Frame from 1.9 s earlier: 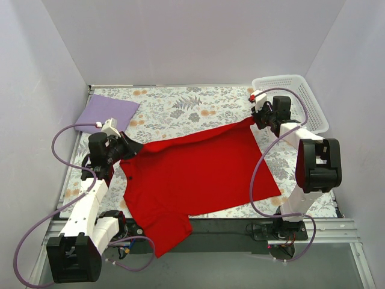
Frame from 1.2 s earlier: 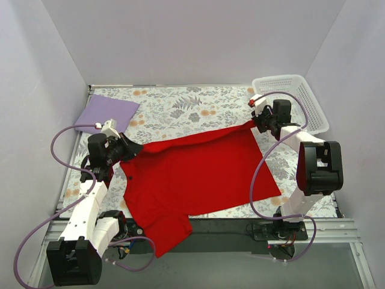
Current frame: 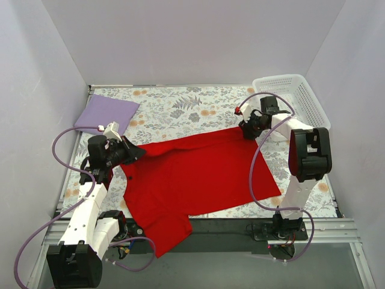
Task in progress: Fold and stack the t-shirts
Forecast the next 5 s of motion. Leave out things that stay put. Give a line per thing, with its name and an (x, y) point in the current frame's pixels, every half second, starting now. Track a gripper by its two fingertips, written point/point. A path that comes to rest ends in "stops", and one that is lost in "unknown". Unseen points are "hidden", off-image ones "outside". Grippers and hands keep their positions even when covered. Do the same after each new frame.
robot's left gripper: (145, 151)/(146, 150) (145, 151)/(146, 150) (145, 147)/(146, 147) (144, 148)/(145, 148) (141, 149)/(142, 148) (140, 150)/(141, 149) (140, 151)/(140, 150) (140, 151)/(141, 151) (137, 149)/(145, 144) (153, 157)/(161, 154) (153, 159)/(162, 156)
robot's right gripper: (244, 137)/(248, 132) (245, 138)/(248, 133) (246, 138)/(248, 135) (247, 137)/(248, 136) (249, 133)/(249, 133) (250, 135)/(250, 135) (249, 139)/(252, 134) (246, 137)/(249, 131) (243, 138)/(246, 132) (238, 155)/(241, 150) (237, 159)/(240, 154)

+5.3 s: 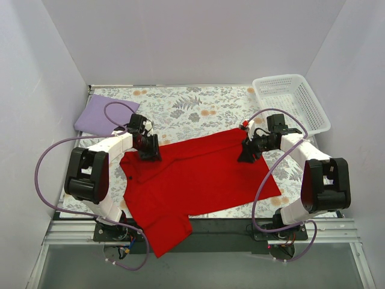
robot's left gripper: (156, 161)/(161, 160) (164, 165)/(166, 164) (171, 174)/(176, 173) (175, 177)/(181, 175) (166, 165)/(174, 165) (171, 168)/(175, 168) (179, 173)/(181, 172) (179, 171)/(186, 170) (133, 155)/(141, 148) (126, 157)/(131, 150) (126, 155)/(130, 150)

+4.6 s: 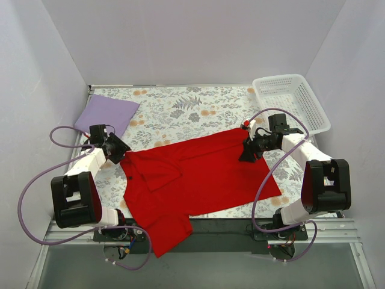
red t-shirt: (196, 182) (196, 182) (194, 182) (193, 181) (193, 179) (194, 176) stops
robot's left gripper: (124, 156)/(130, 149) (127, 154)/(129, 151) (124, 152)/(124, 151) (120, 151)/(120, 150) (119, 152)/(120, 151) (121, 152)/(121, 151) (116, 146)/(120, 140) (116, 147)/(122, 140) (118, 155)/(126, 149) (124, 154)/(125, 153) (123, 148)/(123, 147)
robot's right gripper: (239, 159)/(242, 154) (239, 160)/(242, 154) (241, 146)/(245, 141) (240, 131)/(240, 131) (244, 130)/(244, 130) (244, 125)/(245, 125) (240, 123)/(244, 120) (228, 131)/(231, 127) (226, 143)/(228, 139) stops

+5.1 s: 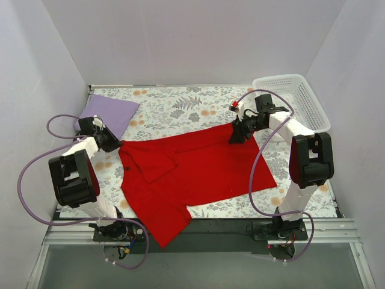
red t-shirt: (191, 173) (181, 166) (180, 165) (180, 165) (180, 165) (180, 165) (182, 164) (184, 161) stops
robot's left gripper: (122, 144)/(123, 143) (120, 129)/(121, 129) (105, 124)/(117, 115) (117, 143)/(128, 130) (108, 147)/(120, 133) (105, 152)/(118, 138) (111, 154)/(122, 140) (133, 157)/(140, 147) (149, 170)/(155, 163) (151, 172)/(159, 165) (159, 188)/(169, 185)
robot's right gripper: (229, 142)/(231, 138) (230, 142)/(233, 137) (233, 144)/(236, 139) (217, 177)/(214, 164) (164, 214)/(156, 204) (162, 212)/(156, 203) (160, 206)/(160, 206) (162, 177)/(162, 177) (166, 172)/(166, 172) (168, 159)/(169, 157) (193, 142)/(194, 138)

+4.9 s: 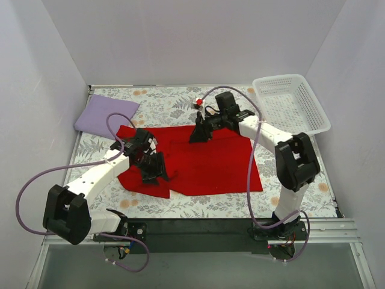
robot's left gripper: (159, 184)/(169, 181) (163, 197)/(172, 196) (164, 197)/(171, 197) (166, 197)/(168, 197) (168, 192)/(169, 193) (167, 194)/(168, 194) (161, 186)/(162, 186) (155, 181)/(156, 181) (152, 179)/(153, 179) (152, 180)/(154, 181) (152, 192)/(154, 192)
robot's right gripper: (188, 142)/(188, 139) (206, 151)/(207, 148) (210, 152)/(211, 148) (216, 153)/(217, 149) (228, 164)/(229, 157) (233, 172)/(234, 164) (235, 180)/(235, 173) (250, 192)/(248, 187) (256, 191)/(255, 185) (256, 192)/(255, 188) (255, 189)/(255, 189)

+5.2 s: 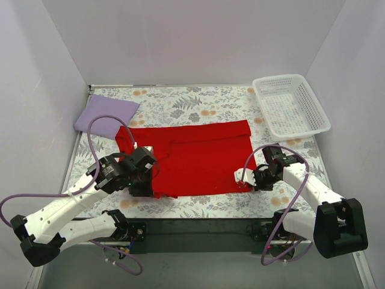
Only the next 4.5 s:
red t-shirt: (186, 160) (186, 159) (186, 157) (186, 155) (186, 154) (186, 152) (186, 150) stops
robot's left gripper: (152, 195)/(153, 195) (151, 198)/(152, 198) (150, 179)/(151, 179) (145, 167)/(146, 166) (139, 160)/(140, 160) (136, 149)/(137, 148) (135, 137)/(136, 137) (135, 132)/(136, 131) stops
robot's right gripper: (255, 188)/(255, 188) (255, 181)/(255, 181) (255, 174)/(255, 174) (254, 169)/(254, 169) (253, 164)/(253, 164) (253, 161)/(253, 161) (252, 157)/(252, 157) (252, 152)/(252, 152) (251, 149)/(251, 149) (250, 146)/(250, 146)

